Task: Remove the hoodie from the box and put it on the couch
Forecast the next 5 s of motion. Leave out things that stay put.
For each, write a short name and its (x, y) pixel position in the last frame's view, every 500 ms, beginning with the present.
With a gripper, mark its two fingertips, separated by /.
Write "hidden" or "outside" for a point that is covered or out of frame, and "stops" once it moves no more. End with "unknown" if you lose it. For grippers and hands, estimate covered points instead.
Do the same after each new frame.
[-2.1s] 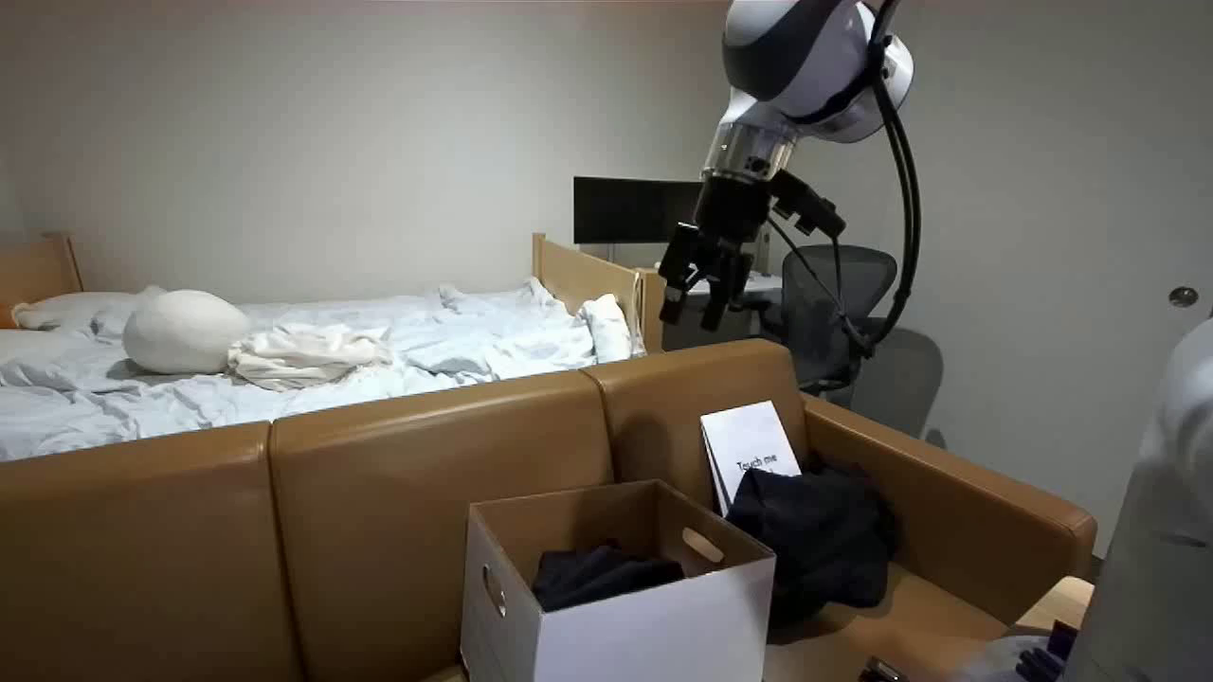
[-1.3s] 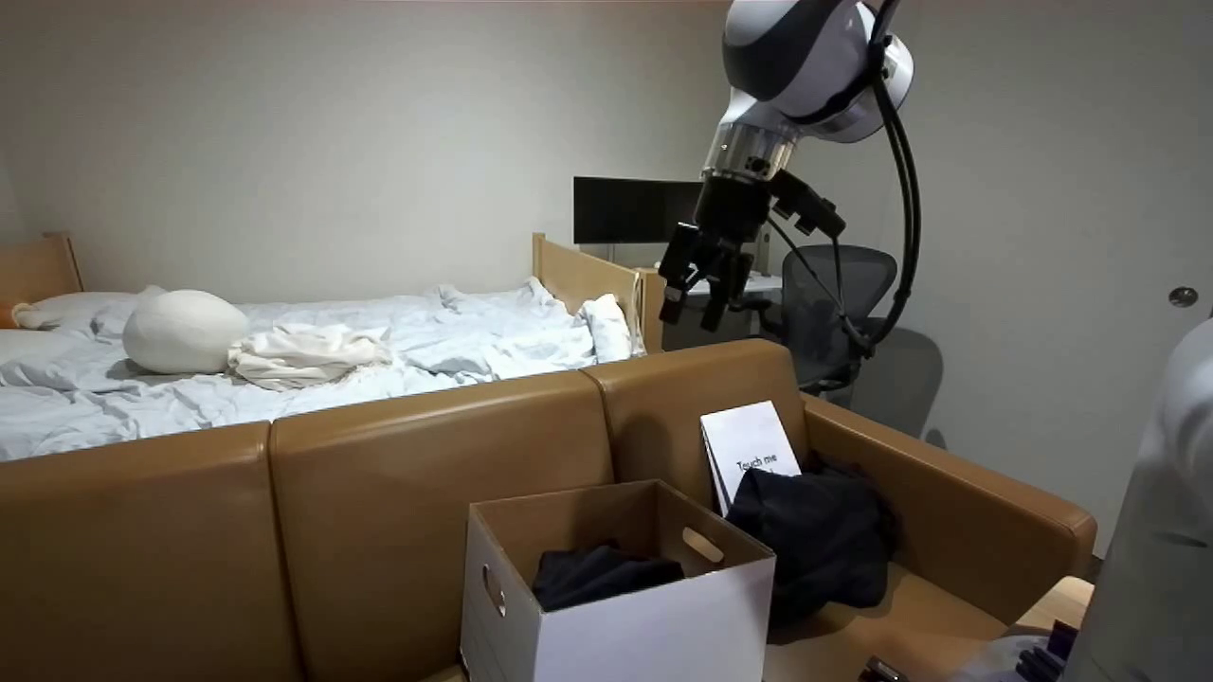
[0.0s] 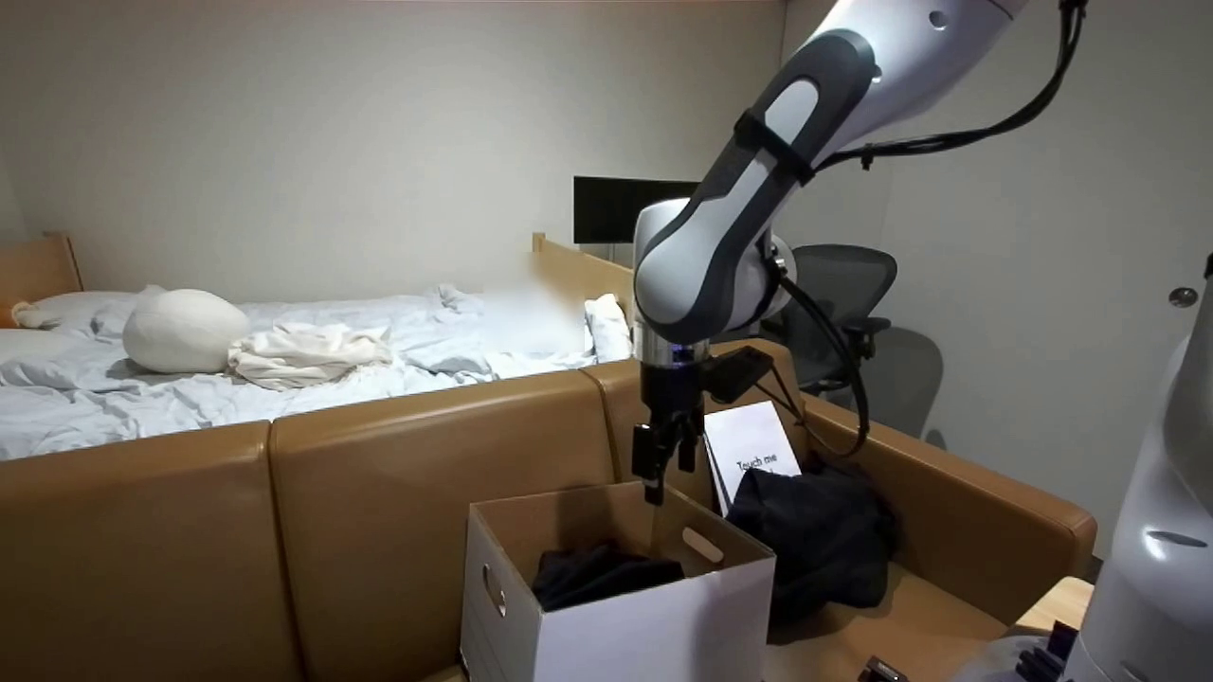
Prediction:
gripper: (685, 471)/(655, 500) (690, 483)/(658, 513) (658, 496)/(617, 518) (642, 497)/(599, 517) (632, 534)/(589, 556) (607, 546)/(569, 578) (606, 557)/(571, 589) (623, 543)/(599, 585) (619, 582)/(602, 612) (609, 573)/(605, 581) (599, 576)/(598, 577)

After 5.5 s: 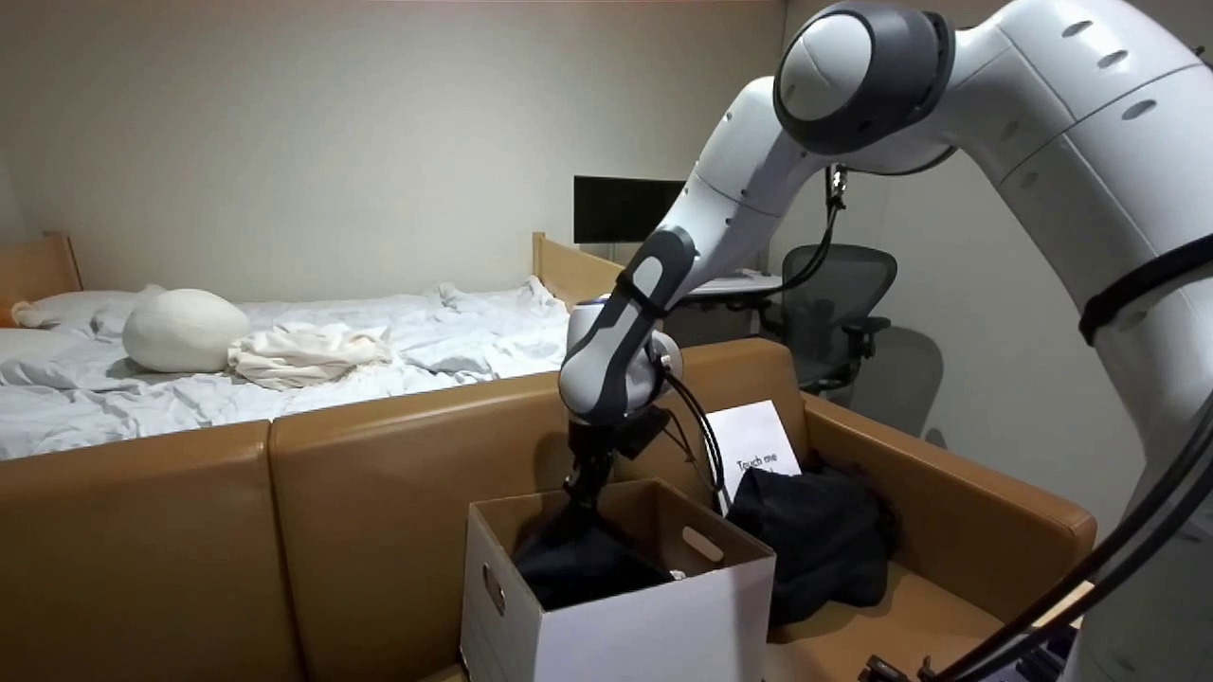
dark hoodie with white stripes: (595, 580) (587, 527) (579, 475) (601, 433) (606, 415) (643, 380) (660, 352) (660, 340) (693, 308) (744, 269) (786, 257)
gripper: (589, 517)/(588, 518) (584, 411)/(584, 412) (602, 297)/(601, 298) (615, 206)/(615, 206) (615, 170)/(615, 170) (647, 80)/(647, 81) (670, 49)/(670, 50) (684, 32)/(683, 34) outside outside outside

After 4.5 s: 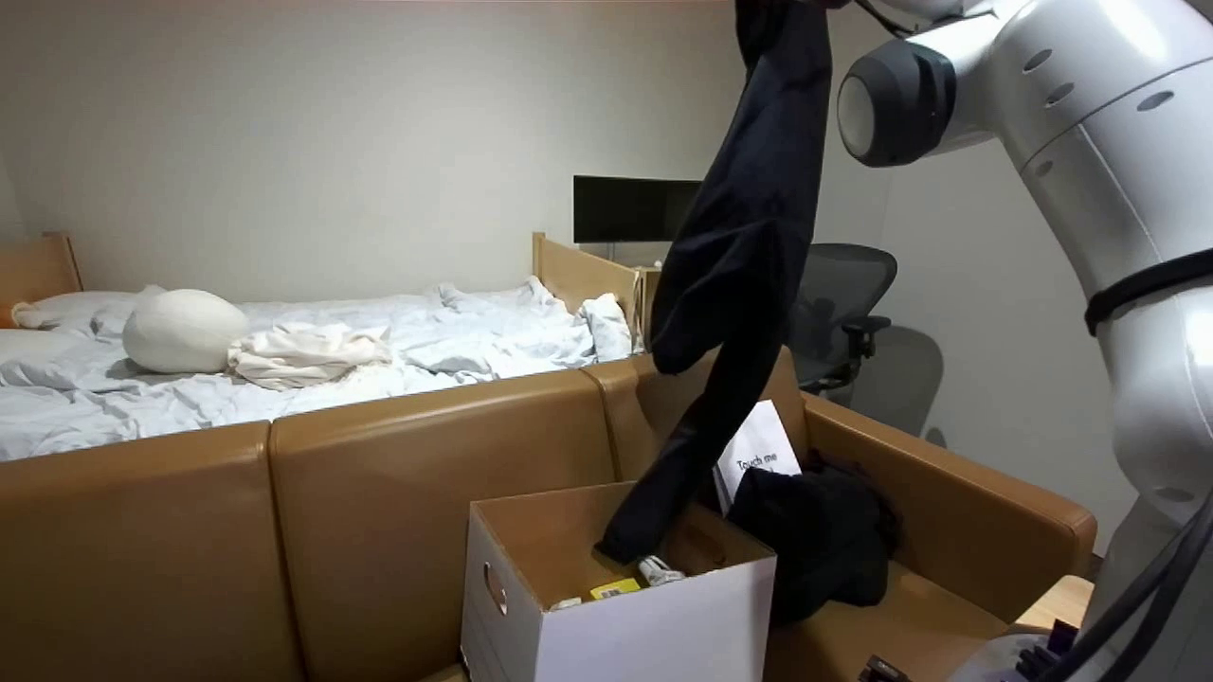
dark hoodie with white stripes: (739, 271) (785, 257) (801, 260) (845, 276) (896, 322) (885, 343) (865, 353) (849, 362) (836, 383) (828, 416) (826, 423)
gripper: outside outside outside outside outside outside outside outside (864, 39)/(864, 41) (848, 107)/(848, 108) (845, 113)/(844, 114)

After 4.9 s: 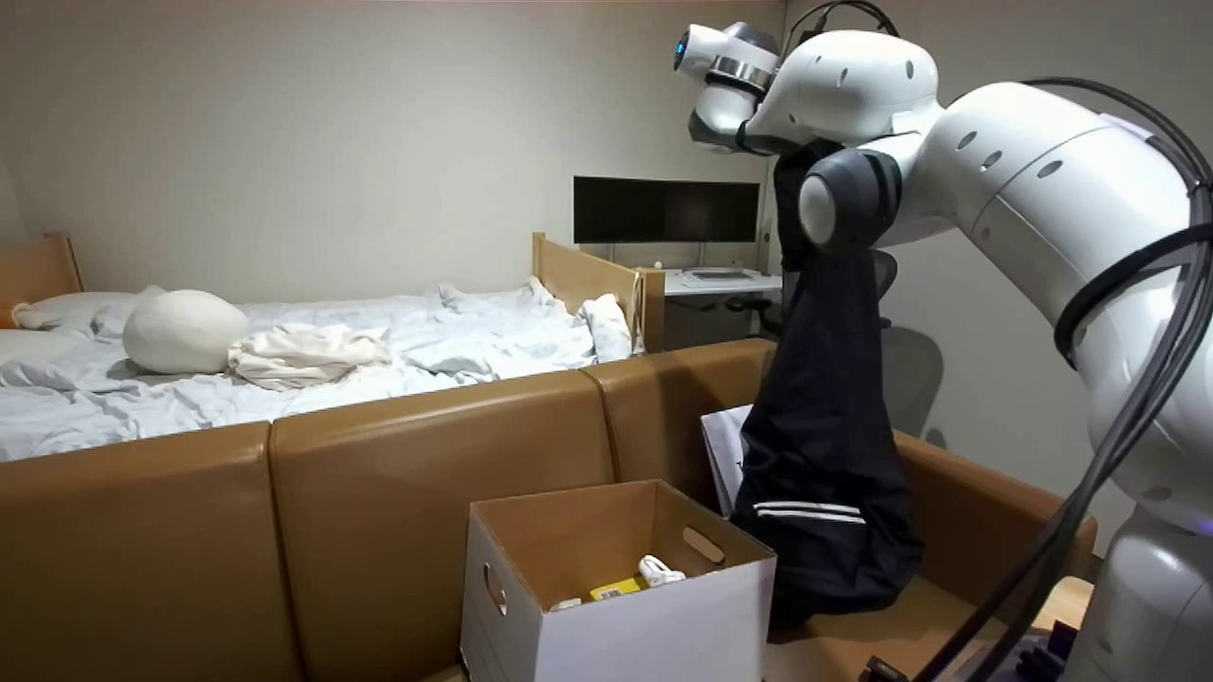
dark hoodie with white stripes: (826, 419) (825, 436) (828, 453) (828, 456) (828, 466) (828, 473) (827, 482) (826, 489) (824, 497) (823, 499) (826, 510)
gripper: (844, 113)/(844, 114) (847, 160)/(847, 161) (855, 227)/(854, 228) (850, 240)/(850, 241) (854, 282)/(853, 283) (861, 328)/(861, 329) (868, 352)/(868, 353) (867, 375)/(867, 376) (858, 408)/(857, 408) (858, 411)/(854, 413) (866, 405)/(843, 415)

